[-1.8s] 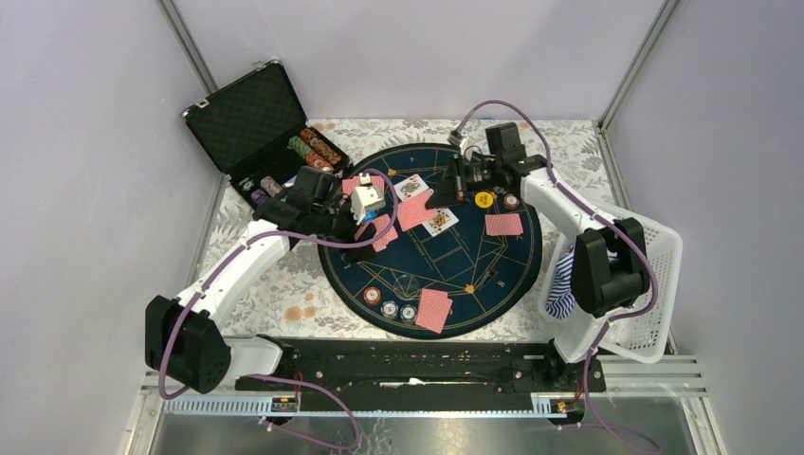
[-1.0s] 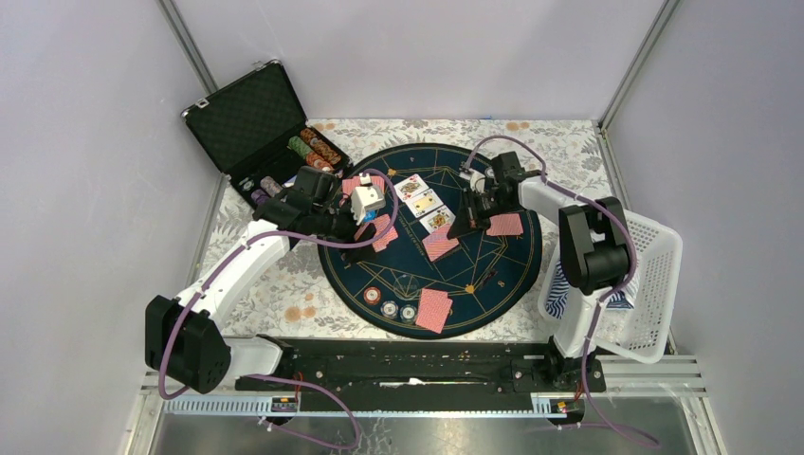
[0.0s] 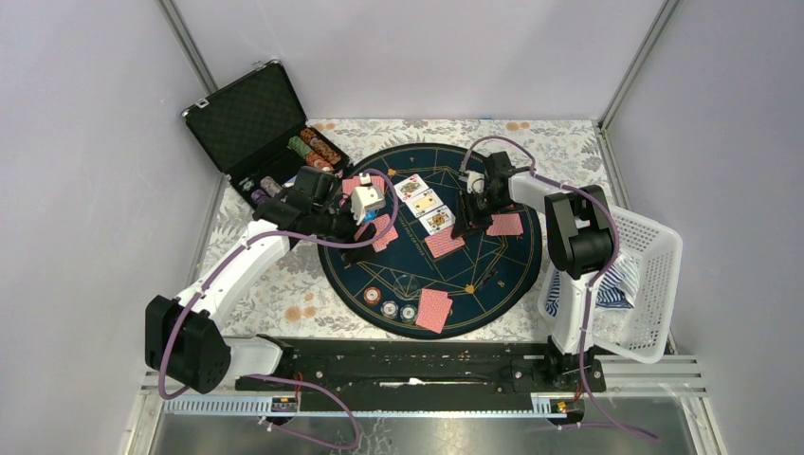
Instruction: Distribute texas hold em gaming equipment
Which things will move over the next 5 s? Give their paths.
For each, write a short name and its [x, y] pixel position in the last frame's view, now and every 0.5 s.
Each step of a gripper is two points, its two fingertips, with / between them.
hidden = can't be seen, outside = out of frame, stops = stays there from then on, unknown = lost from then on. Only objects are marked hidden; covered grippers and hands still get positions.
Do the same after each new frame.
red-backed playing card: [379, 235] [379, 235] [383, 236] [386, 236] [388, 235] [393, 233] [397, 230] [391, 233] stops
robot's right gripper: [453, 237]/[459, 237] [443, 221]/[462, 221] [395, 222]/[406, 226] [389, 236]/[396, 238] [393, 238]/[395, 238] [401, 233]/[402, 233] [405, 228]/[405, 228] [398, 233]/[398, 233] [392, 238]/[392, 238] [387, 240]/[392, 241] [394, 236]/[397, 237]

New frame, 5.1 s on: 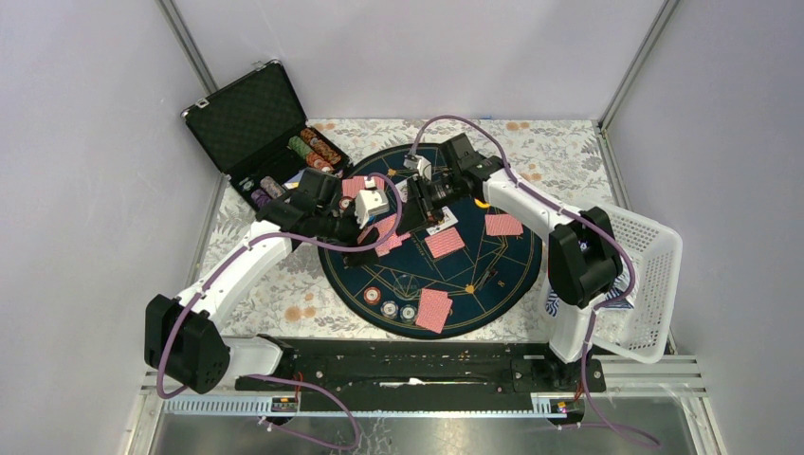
red-backed playing card: [392, 231] [396, 228] [392, 229] [387, 231] [391, 225] [405, 219] [426, 220] [448, 260] [454, 261] stops
robot's right gripper: [397, 233]/[400, 234] [403, 227]/[403, 227] [398, 230]/[398, 230] [392, 234]/[392, 234] [396, 227]/[396, 227] [415, 217]/[415, 217] [442, 218]/[442, 218] [458, 259]/[458, 259] [466, 259]/[466, 259] [466, 261]/[475, 262] [459, 237]/[479, 237]

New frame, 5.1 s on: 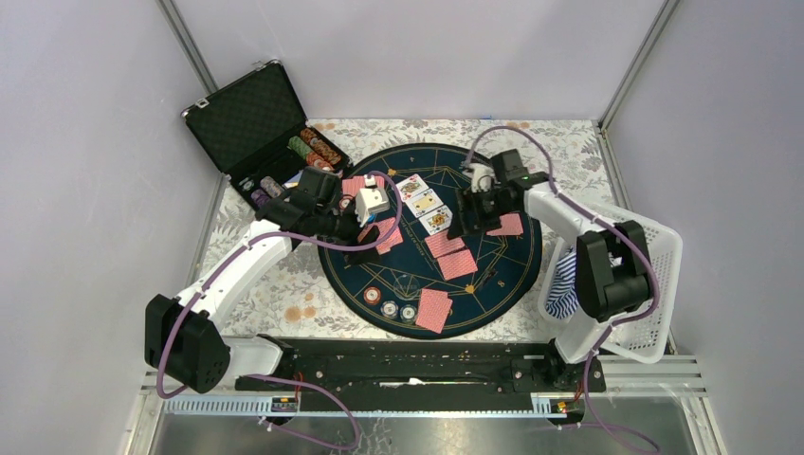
deck of red-backed cards: [378, 235] [378, 234] [377, 234] [373, 233] [345, 239] [301, 251] [286, 255] stops
robot's left gripper: [373, 237]/[381, 258] [373, 236]/[381, 257] [373, 236]/[382, 257] [373, 238]/[381, 258] [329, 225]/[342, 242] [289, 247]/[304, 261] [283, 249]/[298, 264] [281, 245]/[301, 264] [276, 226]/[297, 247] [314, 233]/[330, 258] [322, 239]/[339, 263]
robot's right gripper: [447, 237]/[468, 234] [413, 248]/[434, 235] [398, 256]/[419, 243] [391, 264]/[409, 250] [417, 233]/[440, 222] [440, 223]/[464, 216] [440, 224]/[465, 216] [441, 225]/[465, 217] [467, 237]/[490, 221] [494, 276]/[495, 244] [495, 281]/[487, 257]

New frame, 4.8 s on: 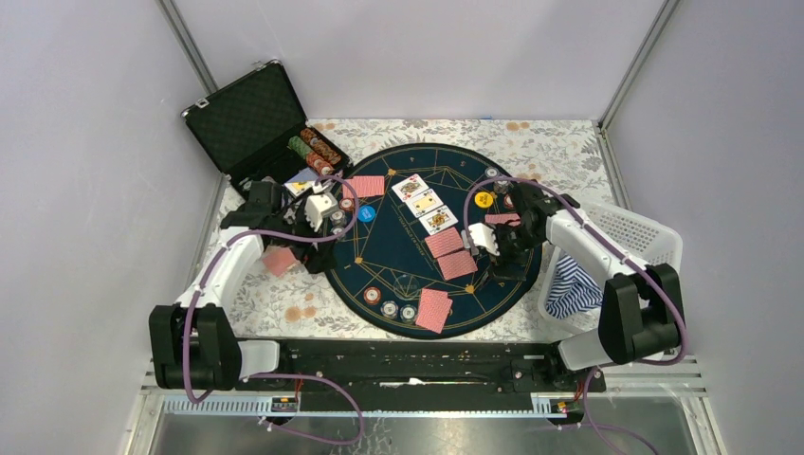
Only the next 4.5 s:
black triangular marker: [491, 274] [491, 275] [478, 252] [432, 236] [387, 225] stops
robot's left gripper: [320, 241]/[337, 264] [323, 239]/[341, 262] [323, 236]/[343, 257] [277, 212]/[307, 216] [270, 208]/[301, 210] [272, 207]/[303, 210] [273, 207]/[304, 210] [273, 205]/[303, 210] [277, 174]/[308, 184] [296, 206]/[328, 213]
robot's right gripper: [497, 281]/[489, 251] [495, 285]/[489, 271] [487, 263]/[487, 263] [415, 215]/[415, 215] [388, 223]/[388, 223] [388, 226]/[390, 222] [384, 232]/[393, 217] [377, 224]/[393, 198] [460, 137]/[488, 121] [516, 189]/[542, 189]

